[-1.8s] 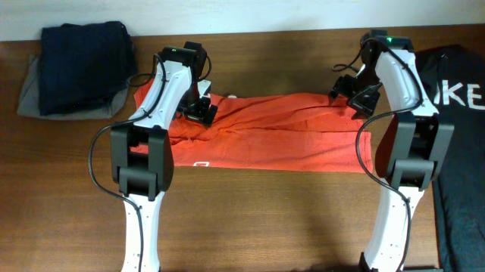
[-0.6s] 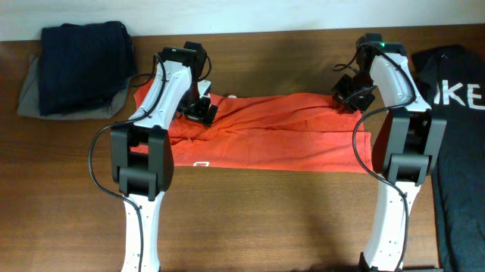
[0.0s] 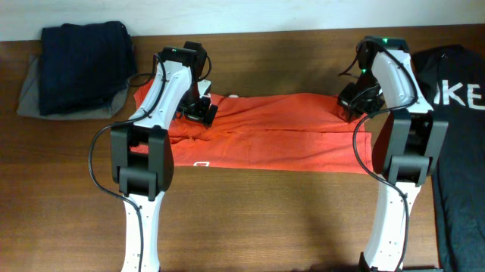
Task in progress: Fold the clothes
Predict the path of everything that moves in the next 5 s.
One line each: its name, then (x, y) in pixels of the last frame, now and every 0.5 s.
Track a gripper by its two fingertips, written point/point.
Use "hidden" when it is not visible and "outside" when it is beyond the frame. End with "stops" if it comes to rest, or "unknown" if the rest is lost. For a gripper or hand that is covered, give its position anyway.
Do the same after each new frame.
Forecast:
robot's left gripper: (175, 119)/(207, 127) (175, 118)/(207, 127) (174, 119)/(203, 127) (202, 104)/(205, 105) (202, 122)/(202, 122) (192, 119)/(192, 119) (185, 122)/(185, 122) (176, 117)/(176, 117) (149, 82)/(179, 85) (143, 84)/(178, 87) (106, 89)/(144, 85)
robot's right gripper: (349, 122)/(350, 122) (359, 129)/(361, 130) (349, 127)/(373, 135) (343, 118)/(344, 118) (340, 114)/(341, 114) (344, 121)/(344, 121) (352, 120)/(352, 120) (358, 120)/(358, 120) (377, 80)/(406, 88) (377, 89)/(416, 98) (398, 112)/(442, 122)

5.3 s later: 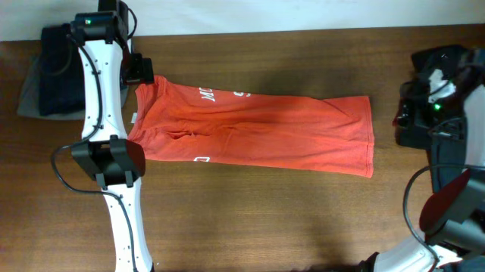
orange-red T-shirt: (248, 128) (248, 128) (248, 128) (248, 128) (248, 128) (248, 128) (262, 130) (283, 131) (284, 130) (274, 129) (270, 129)
robot's right gripper: (395, 123)/(430, 133) (378, 131)/(400, 140) (371, 132)/(392, 140) (351, 128)/(370, 134) (349, 130)/(363, 135) (351, 140)/(354, 142) (360, 141)/(360, 141) (402, 138)/(402, 138) (368, 125)/(369, 125) (337, 128)/(345, 128) (325, 122)/(344, 123)

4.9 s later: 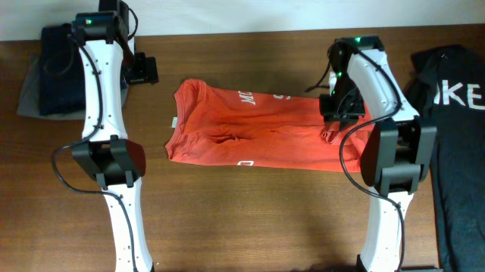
robot's right gripper: (327, 129)/(339, 130) (345, 117)/(380, 121) (337, 137)/(369, 137) (339, 131)/(365, 130) (348, 139)/(350, 139) (314, 156)/(340, 152) (324, 139)/(358, 140) (369, 127)/(398, 143) (351, 132)/(373, 144) (354, 130)/(368, 137) (366, 123)/(366, 123)

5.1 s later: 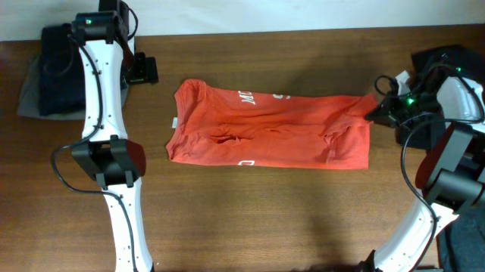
robot's right gripper: (366, 118)/(366, 118) (360, 116)/(361, 116) (365, 117)/(368, 119) (360, 112)/(363, 114) (325, 94)/(337, 98) (332, 104)/(345, 109) (344, 116)/(344, 116) (329, 128)/(330, 128) (341, 114)/(353, 118) (369, 117)/(396, 125) (360, 122)/(384, 128)

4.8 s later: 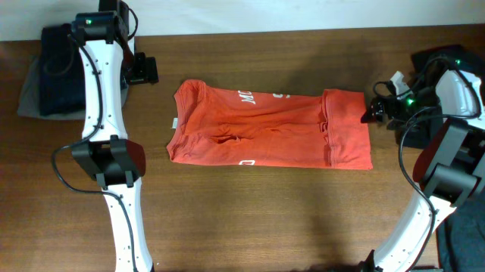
orange-red T-shirt: (270, 128) (270, 128) (269, 128) (278, 128) (299, 127) (294, 127) (288, 126) (286, 125) (279, 125) stops
robot's right gripper: (362, 121)/(386, 128) (355, 121)/(378, 127) (344, 125)/(361, 131) (351, 134)/(352, 134) (385, 126)/(386, 126) (366, 124)/(367, 124) (360, 125)/(361, 125) (359, 110)/(360, 110) (329, 115)/(330, 115) (309, 121)/(327, 118) (315, 98)/(343, 102)

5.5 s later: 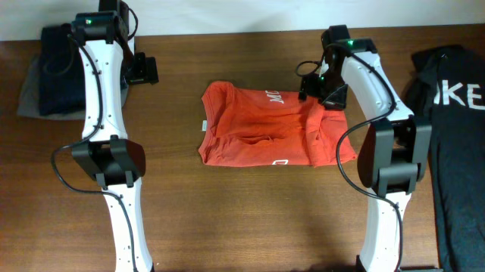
robot's right gripper: (300, 100)/(324, 107) (289, 94)/(295, 96) (326, 82)/(331, 84) (320, 97)/(320, 97) (310, 84)/(310, 84) (342, 80)/(342, 80) (316, 115)/(317, 115) (305, 125)/(305, 125) (315, 121)/(316, 121) (331, 142)/(331, 142) (312, 158)/(312, 158)

